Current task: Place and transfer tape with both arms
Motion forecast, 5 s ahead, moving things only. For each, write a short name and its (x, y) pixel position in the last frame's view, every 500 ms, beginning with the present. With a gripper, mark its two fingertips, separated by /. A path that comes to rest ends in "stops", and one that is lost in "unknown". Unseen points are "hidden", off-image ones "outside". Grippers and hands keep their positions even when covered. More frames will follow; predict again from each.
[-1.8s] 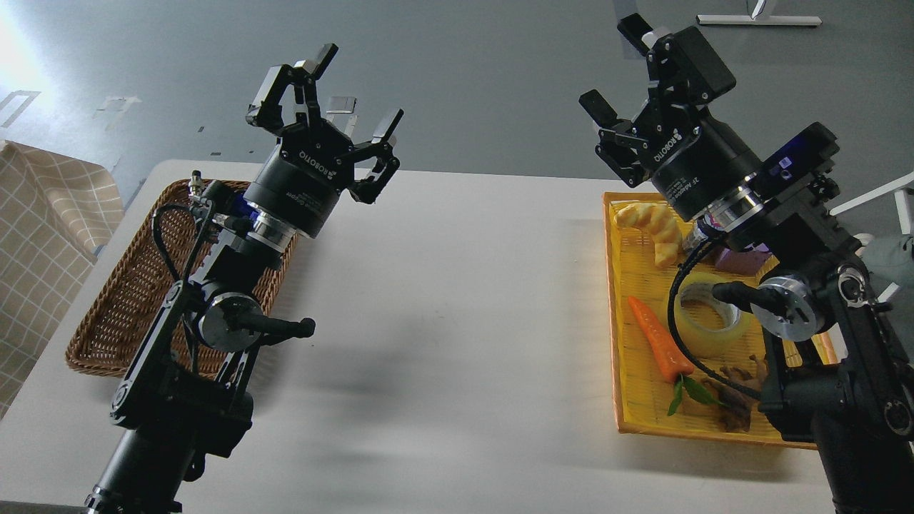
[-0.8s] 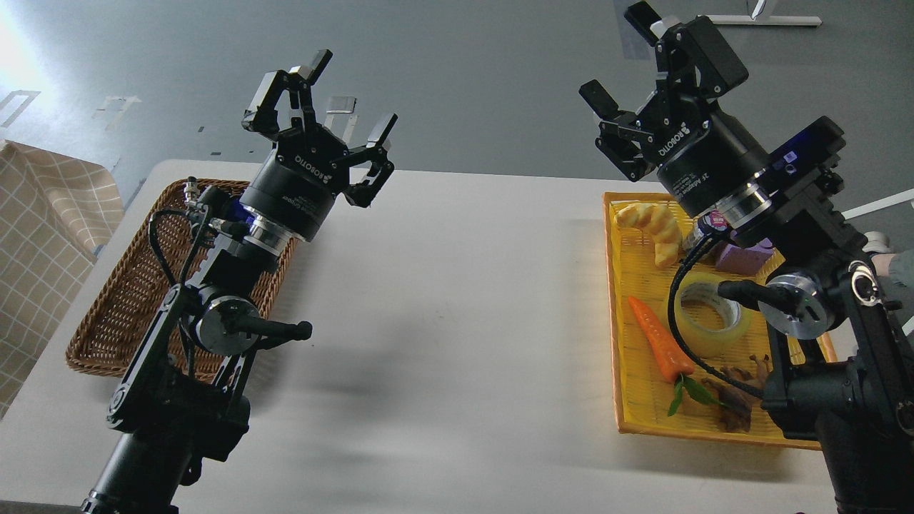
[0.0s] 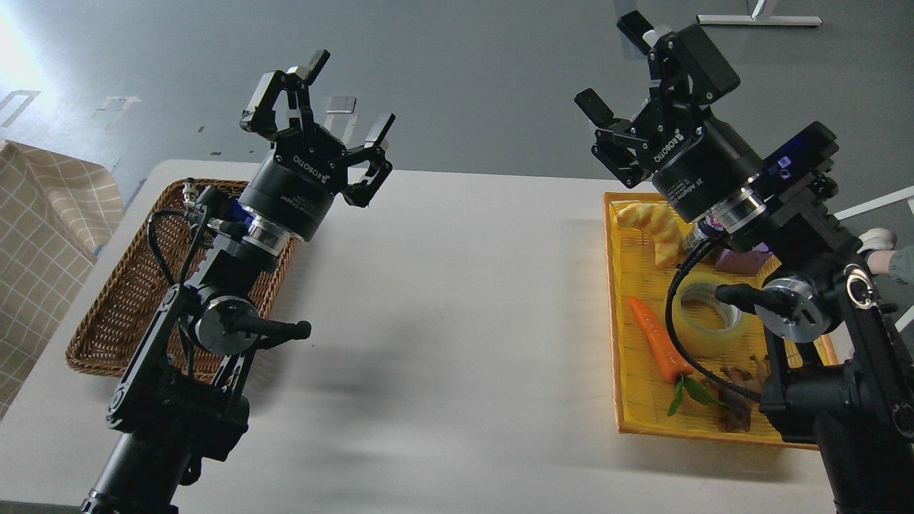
robot's right gripper: (625, 18)/(583, 89) (626, 19)/(584, 90) (627, 20)/(585, 91) (626, 25)/(585, 95) (626, 25)/(585, 95) (628, 20)/(586, 91) (694, 24)/(669, 90) (745, 98)/(764, 138) (744, 146)/(776, 163) (833, 110)/(852, 138) (817, 201)/(874, 216)

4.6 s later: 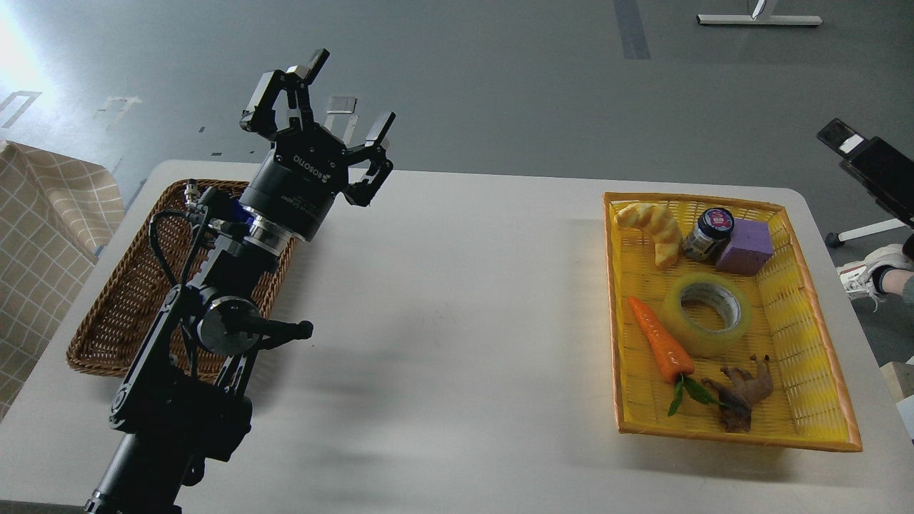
robot's right gripper: (826, 131)/(845, 159) (795, 220)/(853, 231) (756, 261)/(812, 266) (722, 262)/(774, 267) (715, 277)/(767, 278) (702, 293)/(748, 292) (701, 303)/(746, 303) (705, 306)/(743, 308) (706, 304)/(737, 305) (717, 303)/(728, 303) (717, 300)/(725, 301)

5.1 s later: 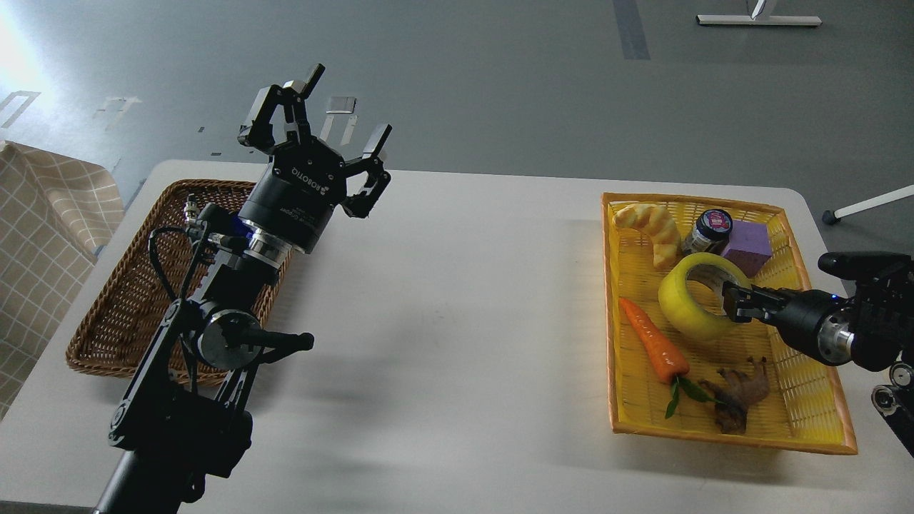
yellow tape roll: (704, 296) (724, 200) (593, 210) (470, 247) (461, 279) (470, 299) (477, 307) stops
robot's left gripper: (316, 69)/(379, 122) (316, 72)/(379, 126) (316, 71)/(378, 124) (312, 70)/(375, 123) (310, 76)/(373, 128) (309, 76)/(372, 128) (304, 78)/(367, 129) (305, 82)/(368, 133) (302, 85)/(364, 137) (318, 89)/(376, 143) (296, 53)/(360, 109)
robot's right gripper: (724, 287)/(732, 287) (746, 189)/(755, 187) (593, 176)/(600, 173) (488, 229)/(495, 225) (471, 259)/(478, 256) (483, 283)/(491, 280) (483, 298)/(509, 288) (474, 239)/(521, 226) (462, 136)/(509, 143) (645, 36)/(639, 85) outside/(631, 48)

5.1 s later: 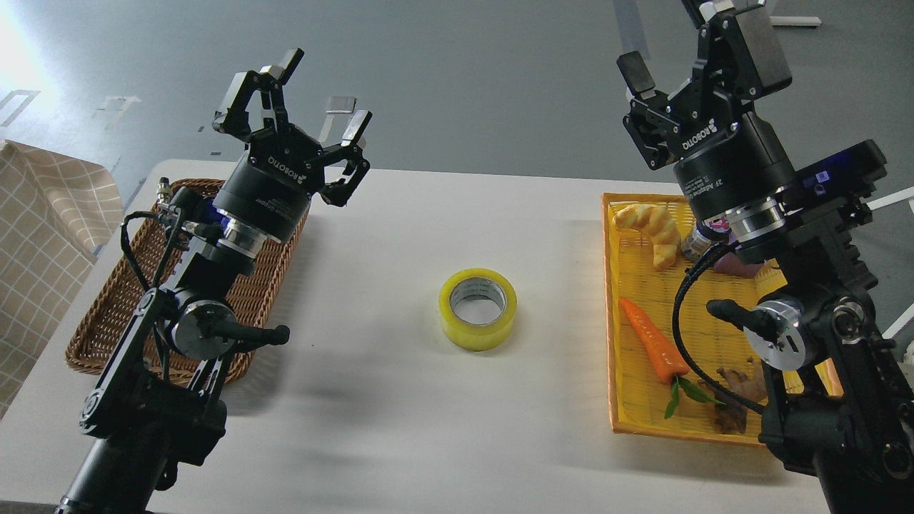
robot's left gripper: (293, 52)/(359, 108) (297, 59)/(360, 114) (323, 60)/(360, 118) (431, 157)/(396, 174) (451, 234)/(404, 231) (477, 249)/(428, 245) (470, 268)/(423, 263) (481, 280)/(433, 274) (478, 290)/(431, 276) (466, 293)/(455, 290) (462, 293)/(462, 293)
robot's right gripper: outside/(628, 54) outside/(638, 54) outside/(610, 68) outside/(595, 61) outside/(601, 57) outside/(612, 58) outside/(618, 60) outside/(621, 69) outside/(632, 68) (686, 1)/(633, 71) (706, 10)/(651, 79)

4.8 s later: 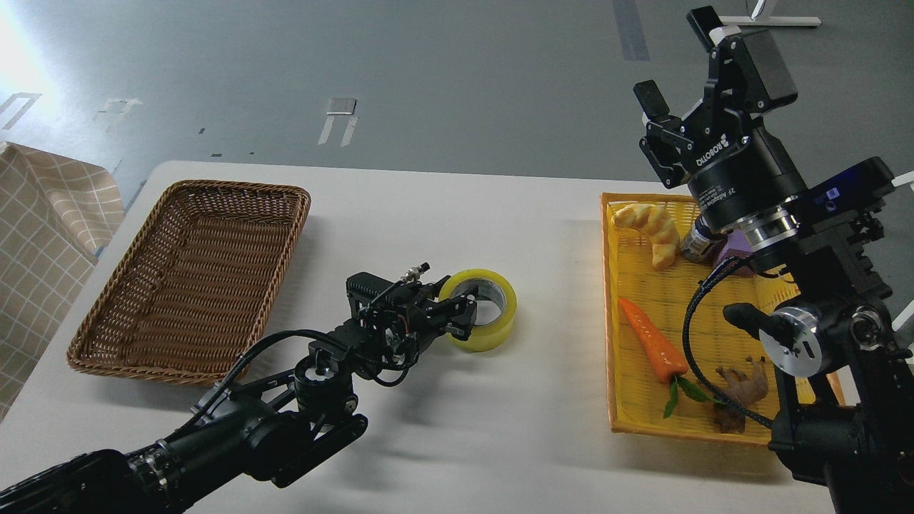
yellow tape roll: (477, 308) (476, 302) (482, 269) (435, 226) (329, 182) (206, 238) (170, 272) (197, 278) (202, 280) stops
robot's left gripper: (462, 294)/(462, 294) (464, 286)/(464, 286) (469, 244)/(469, 244) (420, 193)/(420, 193) (315, 139)/(315, 139) (183, 196)/(183, 196) (153, 246)/(153, 246) (183, 253)/(183, 253) (205, 261)/(175, 240) (203, 199)/(152, 178) (242, 76)/(215, 100)
robot's right gripper: (698, 11)/(644, 80) (711, 9)/(655, 78) (727, 4)/(669, 73) (732, 2)/(673, 71) outside/(677, 65) outside/(675, 69) (733, 5)/(674, 73) (737, 17)/(677, 84) (741, 25)/(681, 91) (740, 35)/(681, 99) (739, 25)/(678, 90)

